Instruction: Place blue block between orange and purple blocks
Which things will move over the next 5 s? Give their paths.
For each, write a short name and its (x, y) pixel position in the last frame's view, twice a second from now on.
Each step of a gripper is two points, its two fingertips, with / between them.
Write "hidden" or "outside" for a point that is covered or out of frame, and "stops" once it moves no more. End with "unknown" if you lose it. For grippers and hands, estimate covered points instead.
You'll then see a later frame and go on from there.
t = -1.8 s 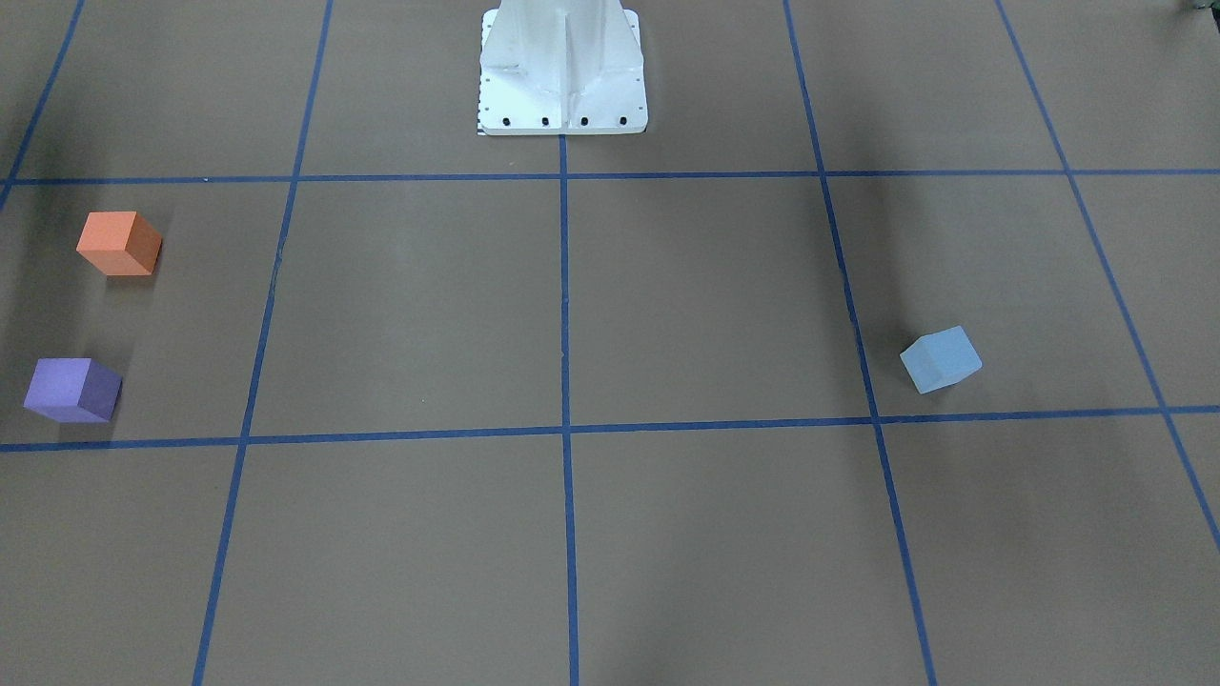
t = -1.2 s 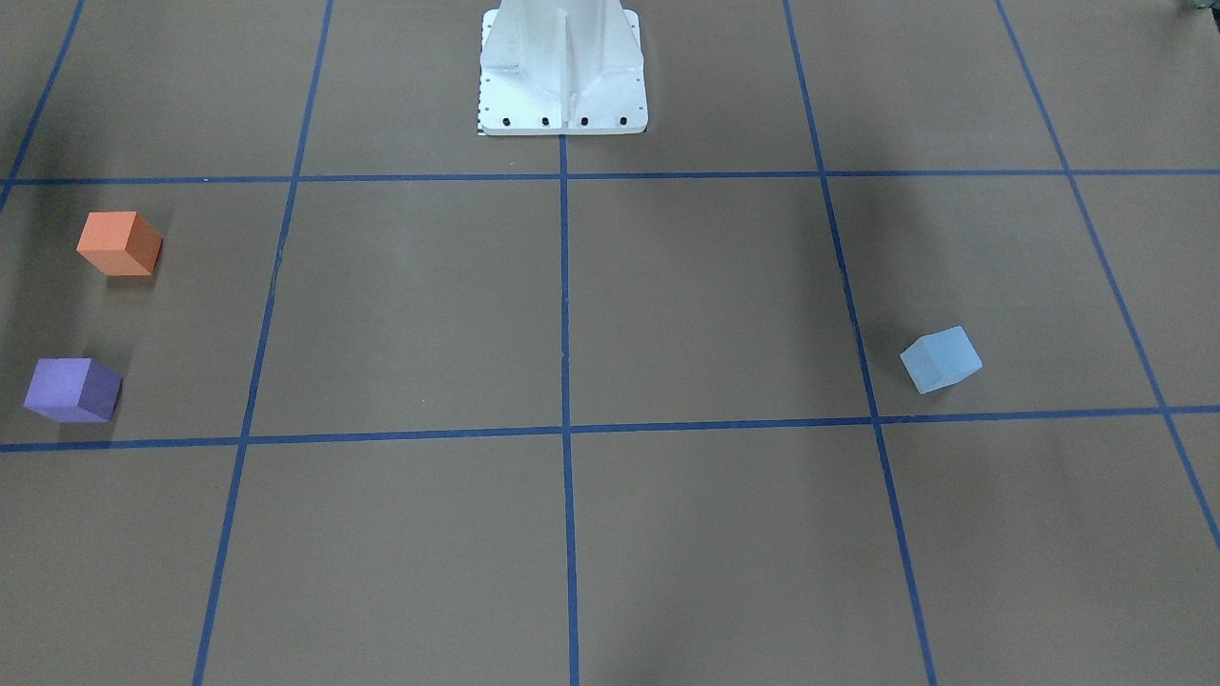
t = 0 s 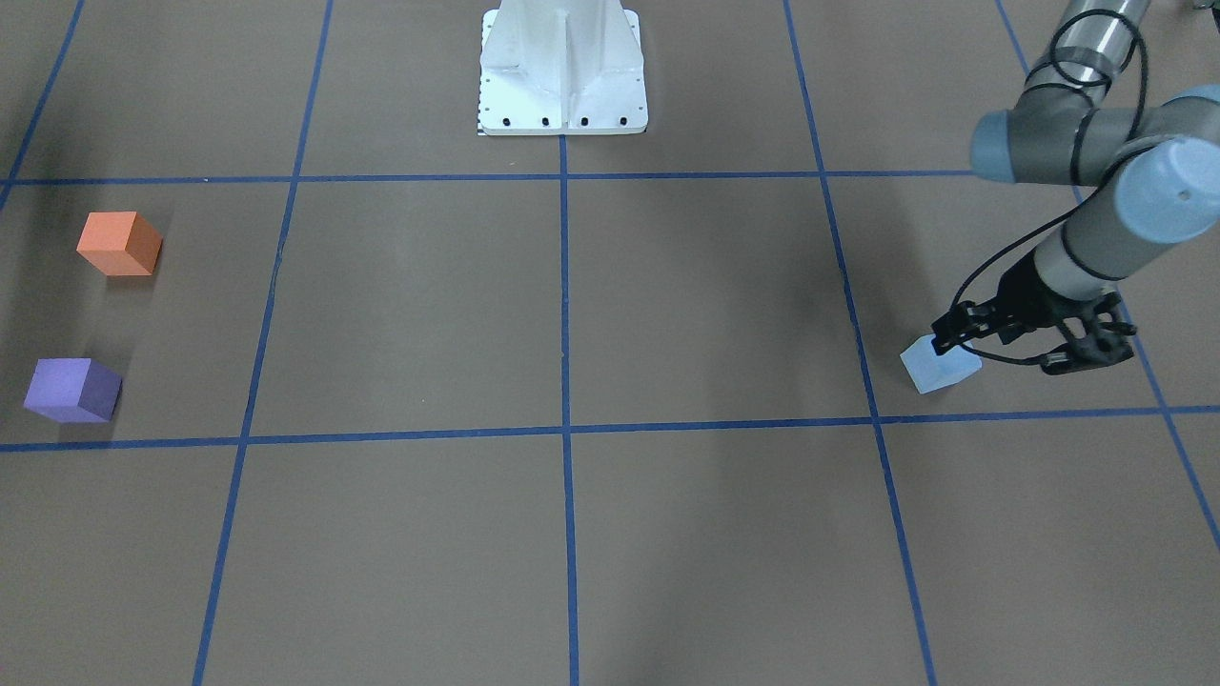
light blue block: (942, 358) (935, 358) (928, 358) (929, 357) (930, 356) (910, 361) (887, 366) (779, 346) (668, 325) (581, 309) (581, 309)
robot's left gripper: (1000, 338)/(939, 347) (957, 357)/(896, 368) (967, 339)/(903, 347) (983, 344)/(918, 352) (968, 348)/(903, 355) (953, 349)/(898, 354) (904, 360)/(865, 361) (724, 327)/(685, 329) (612, 287)/(573, 290) (607, 298)/(541, 300) (730, 289)/(658, 286)

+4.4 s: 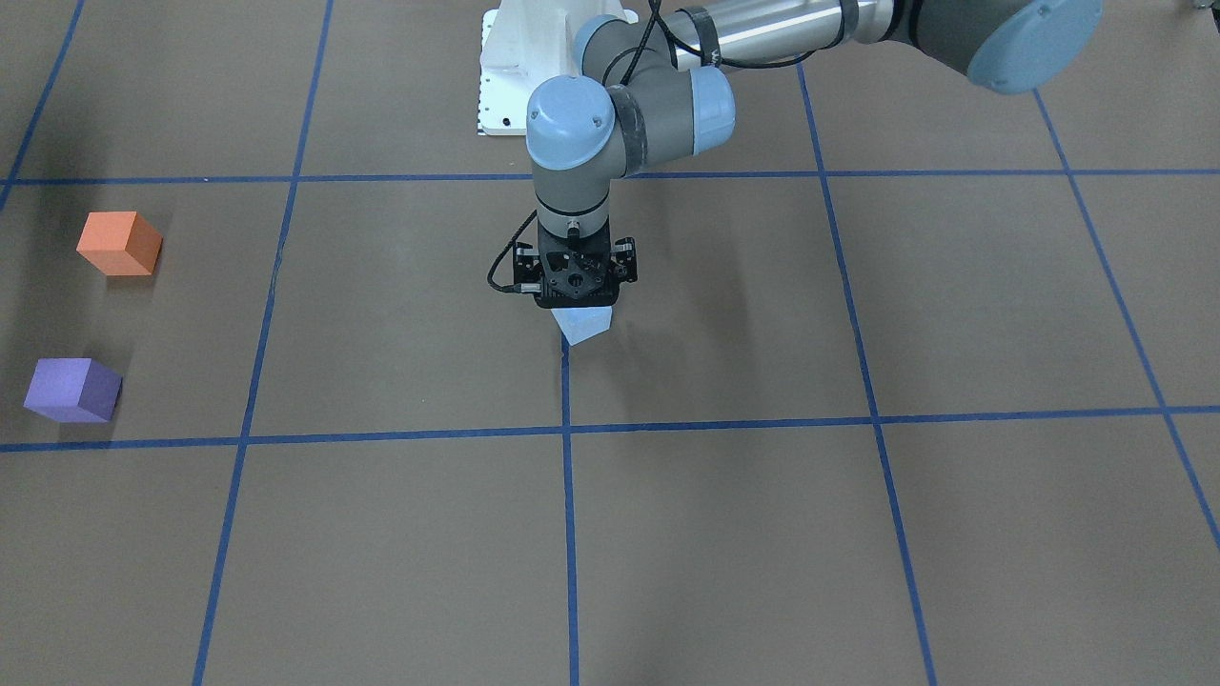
light blue block: (581, 309) (581, 309) (581, 309) (581, 309) (581, 309) (581, 309) (581, 309) (576, 309) (538, 313) (499, 316) (303, 312)
robot's left gripper: (607, 297)/(544, 300) (681, 293)/(610, 293) (925, 278)/(848, 270) (1211, 272)/(1125, 254) outside outside outside outside outside outside outside
robot's right gripper: outside outside (171, 317)/(92, 338) (429, 294)/(354, 306) (567, 267)/(495, 281) (600, 281)/(535, 300) (613, 294)/(551, 314) (601, 308)/(542, 328) (597, 310)/(559, 322) (533, 314)/(489, 325) (328, 313)/(279, 318)

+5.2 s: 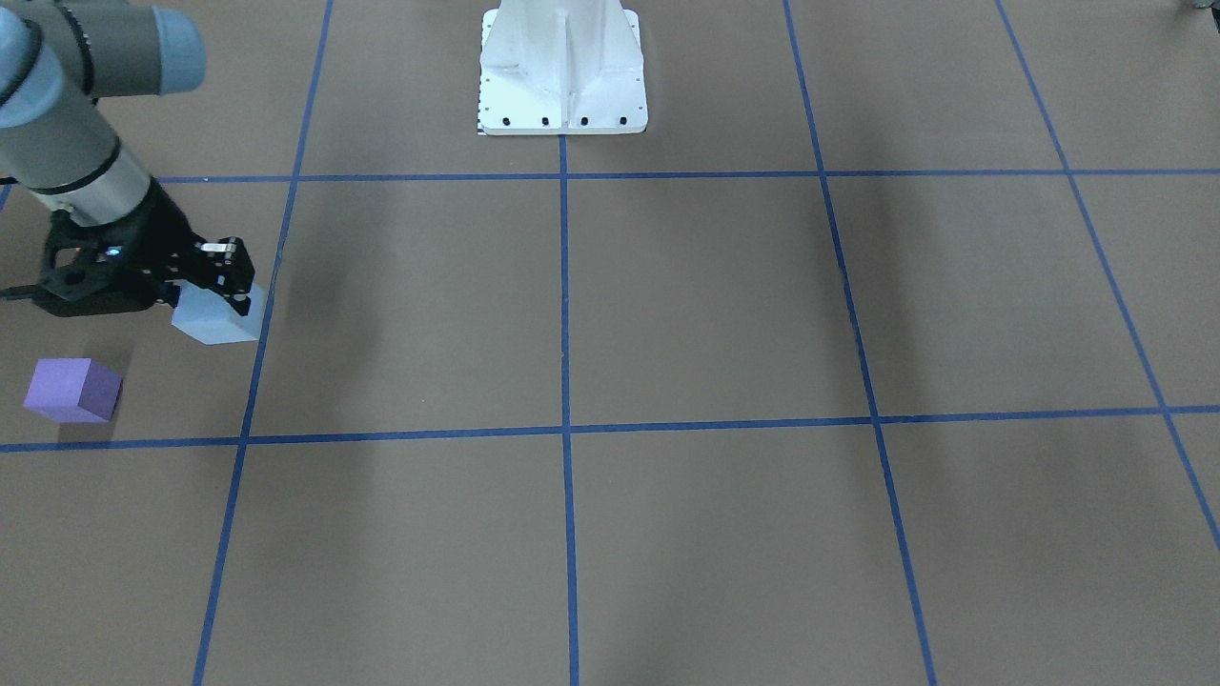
light blue block: (217, 311) (167, 313) (116, 316) (83, 320) (99, 325) stops
robot's right gripper: (246, 311)/(198, 315) (120, 299)/(77, 301) (93, 313)/(52, 312) (105, 325)/(64, 323) (116, 321)/(65, 321) (49, 303)/outside outside outside stops

